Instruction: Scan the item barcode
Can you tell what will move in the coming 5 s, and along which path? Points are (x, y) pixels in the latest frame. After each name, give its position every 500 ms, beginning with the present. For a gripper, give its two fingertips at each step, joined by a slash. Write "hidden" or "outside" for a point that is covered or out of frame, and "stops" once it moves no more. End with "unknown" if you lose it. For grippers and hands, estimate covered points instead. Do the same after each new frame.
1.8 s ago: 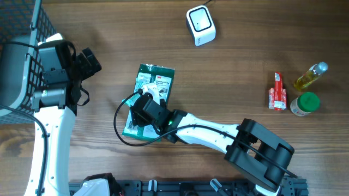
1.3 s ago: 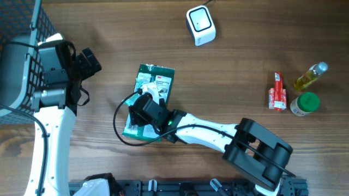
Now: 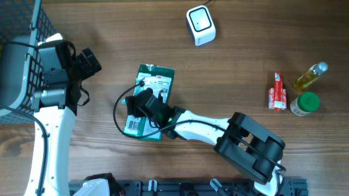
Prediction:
small teal wipes packet: (138, 102) (140, 103) (148, 103) (165, 102) (171, 104) (173, 103) (174, 103) (175, 102) (175, 103) (173, 107) (173, 107)
robot's right gripper: (127, 98)/(144, 96) (138, 94)/(148, 96) (146, 87)/(147, 87) (169, 104)/(169, 103) (168, 83)/(173, 77) (171, 98)/(173, 97) (167, 114)/(168, 114) (174, 83)/(175, 83) (174, 104)/(175, 104) (169, 106)/(172, 105) (167, 102)/(167, 102)

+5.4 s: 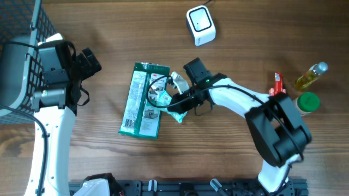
small teal wipes packet: (171, 107) (171, 108) (172, 107) (174, 107) (175, 107) (175, 107) (174, 107) (174, 106) (173, 106) (172, 105) (169, 100)
robot's right gripper: (168, 110)/(168, 110) (166, 118)/(166, 118) (160, 95)/(161, 95) (169, 90)/(169, 90) (173, 95)/(174, 95) (167, 85)/(167, 85) (181, 114)/(181, 114) (188, 111)/(188, 111) (190, 121)/(190, 121) (186, 127)/(186, 127) (182, 100)/(183, 100)

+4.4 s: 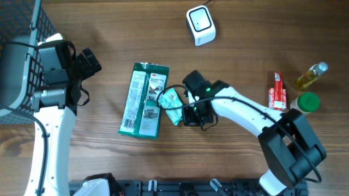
green 3M glove package: (145, 101) (140, 100) (136, 100) (136, 100) (136, 100) (135, 100) stops
small teal wipes packet: (172, 106) (169, 101) (166, 96) stops
robot's right gripper: (186, 124)/(187, 124) (185, 107)/(187, 107) (185, 82)/(186, 82) (170, 95)/(170, 95) (150, 82)/(150, 82) (151, 97)/(151, 97) (151, 94)/(151, 94) (162, 78)/(162, 78) (166, 88)/(167, 88) (163, 75)/(163, 75) (154, 92)/(155, 92)

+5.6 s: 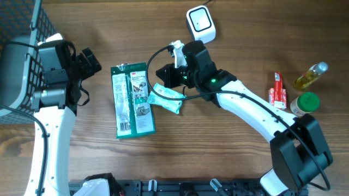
robot's left gripper: (63, 69)/(90, 56) (63, 69)/(90, 56) (63, 69)/(90, 56) (63, 69)/(90, 56) (63, 69)/(90, 56) (63, 69)/(90, 56) (63, 69)/(90, 56) (63, 69)/(90, 56) (63, 69)/(90, 56) (61, 62)/(88, 48) (80, 62)/(104, 48)
robot's right gripper: (157, 75)/(157, 75) (164, 110)/(164, 110) (170, 90)/(174, 89) (193, 81)/(218, 79) (194, 80)/(219, 78) (194, 80)/(219, 78) (194, 80)/(219, 78) (194, 80)/(219, 78) (194, 80)/(219, 78) (187, 83)/(211, 81) (182, 86)/(206, 84)

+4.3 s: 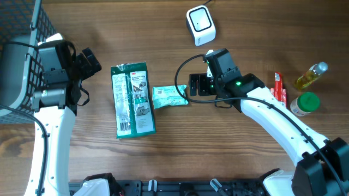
robot's left gripper: (63, 69)/(90, 56) (65, 61)/(92, 47) (113, 77)/(131, 66) (148, 85)/(148, 85) (150, 95)/(150, 95) (153, 95)/(153, 95) (159, 95)/(159, 95) (159, 92)/(159, 92) (164, 92)/(164, 92) (154, 88)/(154, 88) (155, 91)/(155, 91)
robot's right gripper: (189, 83)/(214, 81) (184, 85)/(208, 83) (182, 86)/(205, 84) (182, 86)/(205, 84) (182, 86)/(205, 84) (182, 86)/(205, 84) (182, 86)/(202, 85) (192, 84)/(211, 84) (189, 93)/(205, 94) (187, 89)/(203, 90) (187, 91)/(202, 92)

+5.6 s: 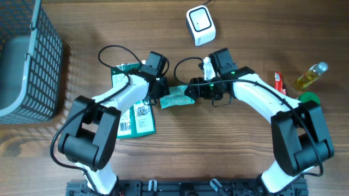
small teal wipes packet: (177, 96) (177, 96) (177, 95) (176, 95) (176, 95) (176, 95) (176, 95) (176, 96) (177, 89) (181, 73) (199, 23)
robot's left gripper: (161, 92)/(161, 92) (161, 92)/(161, 92) (161, 92)/(161, 92) (160, 91)/(161, 91) (161, 91)/(161, 91) (151, 76)/(151, 75) (114, 62)/(136, 50) stops
robot's right gripper: (186, 93)/(200, 94) (182, 95)/(193, 98) (180, 94)/(188, 96) (183, 95)/(184, 95) (183, 95)/(184, 95) (184, 96)/(184, 96) (184, 96)/(184, 96) (184, 96)/(185, 96) (185, 95)/(185, 95) (194, 80)/(194, 79) (216, 25)/(217, 24)

